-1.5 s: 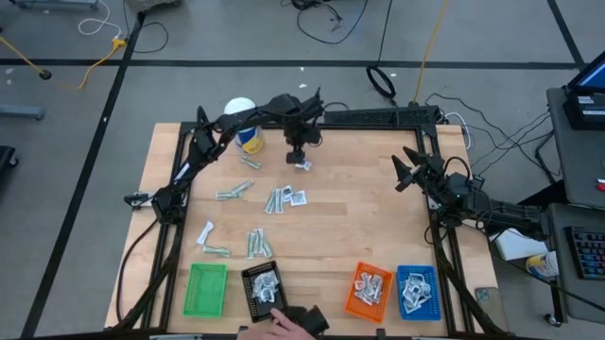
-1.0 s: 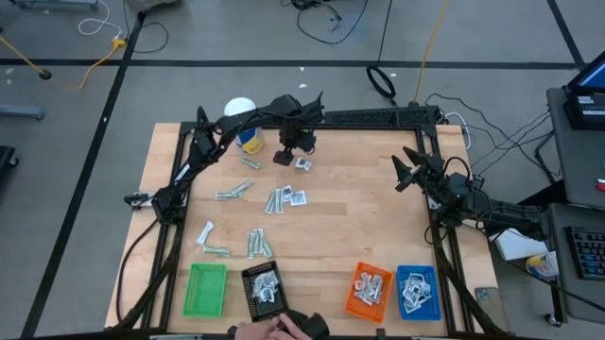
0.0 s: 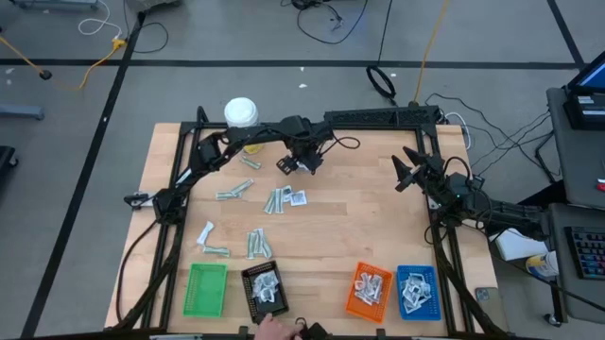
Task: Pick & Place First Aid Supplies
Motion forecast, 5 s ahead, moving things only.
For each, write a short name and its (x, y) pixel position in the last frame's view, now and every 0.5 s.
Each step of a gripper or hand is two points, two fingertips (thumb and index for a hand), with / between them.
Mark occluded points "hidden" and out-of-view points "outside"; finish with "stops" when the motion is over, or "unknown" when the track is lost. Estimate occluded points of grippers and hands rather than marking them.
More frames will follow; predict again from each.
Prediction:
hand on the right: outside outside outside (255, 333)/(274, 302) (266, 335)/(282, 310) (277, 337)/(289, 317) (273, 336)/(286, 318) (276, 337)/(280, 322) (281, 338)/(278, 330) outside outside
robot's left gripper: (306, 154)/(296, 164) (307, 150)/(299, 162) (307, 145)/(307, 157) (304, 140)/(316, 145) (299, 150)/(313, 151) (296, 162)/(311, 160) (295, 166)/(310, 164) (297, 175)/(311, 170) (298, 175)/(311, 170) (304, 173)/(305, 173) (305, 169)/(305, 169)

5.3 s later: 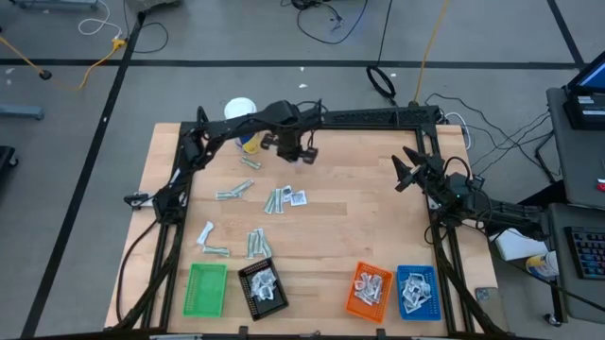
white square wipe packet: (297, 160) (282, 214) (267, 269) (265, 289) (263, 286) stops
robot's left gripper: (290, 163)/(290, 163) (284, 197)/(284, 197) (266, 264)/(266, 264) (255, 284)/(255, 284) (251, 276)/(250, 291) (268, 224)/(262, 247) (283, 175)/(277, 194) (299, 181)/(296, 198) (298, 187)/(295, 203) (299, 194)/(299, 195) (292, 189)/(292, 189)

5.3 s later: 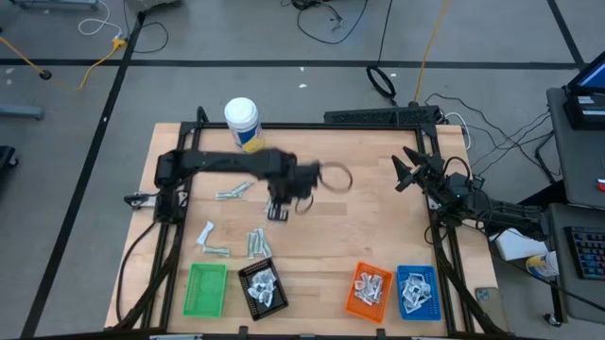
robot's left gripper: (283, 201)/(283, 201) (267, 259)/(267, 260) (261, 281)/(261, 282) (257, 277)/(256, 281) (262, 262)/(260, 281) (277, 228)/(275, 247) (281, 176)/(280, 192) (287, 177)/(285, 191) (286, 183)/(283, 196) (287, 188)/(287, 190) (285, 182)/(285, 183)

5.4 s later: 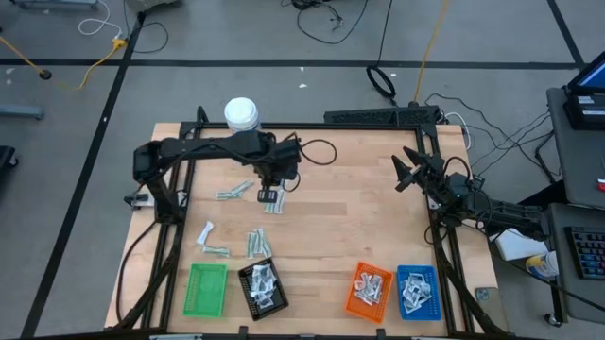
white square wipe packet: (279, 183) hidden hidden hidden hidden (268, 289) stops
robot's left gripper: (278, 181)/(278, 182) (271, 225)/(271, 225) (255, 271)/(255, 272) (260, 282)/(260, 283) (264, 262)/(266, 278) (262, 220)/(273, 231) (262, 187)/(272, 197) (256, 163)/(266, 171) (240, 167)/(254, 169) (252, 160)/(265, 158) (246, 168)/(259, 165)

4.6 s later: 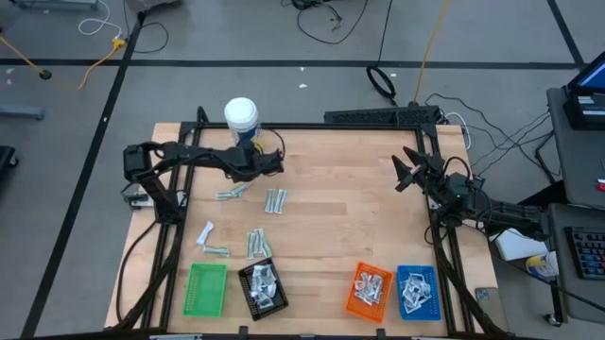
robot's left gripper: (249, 162)/(262, 160) (248, 169)/(260, 166) (253, 173)/(255, 172) (249, 176)/(249, 176) (225, 187)/(225, 187) (216, 221)/(216, 221) (210, 268)/(210, 268) (201, 289)/(201, 289) (201, 292)/(207, 292) (206, 281)/(222, 288) (231, 259)/(238, 272)

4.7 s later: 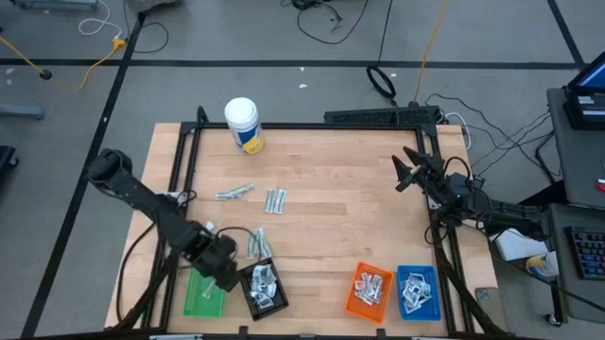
narrow green and white sachet: (241, 190) (241, 190) hidden hidden (241, 190) (241, 187) (231, 187) (218, 189) (208, 243) (201, 290) (208, 296)
robot's left gripper: (214, 274)/(228, 285) (236, 239)/(242, 254) (236, 192)/(244, 209) (242, 178)/(251, 195) (246, 183)/(251, 194) (250, 187)/(250, 188) (240, 181)/(240, 181) (220, 186)/(220, 186) (212, 235)/(212, 235) (208, 278)/(208, 278) (209, 283)/(212, 283)

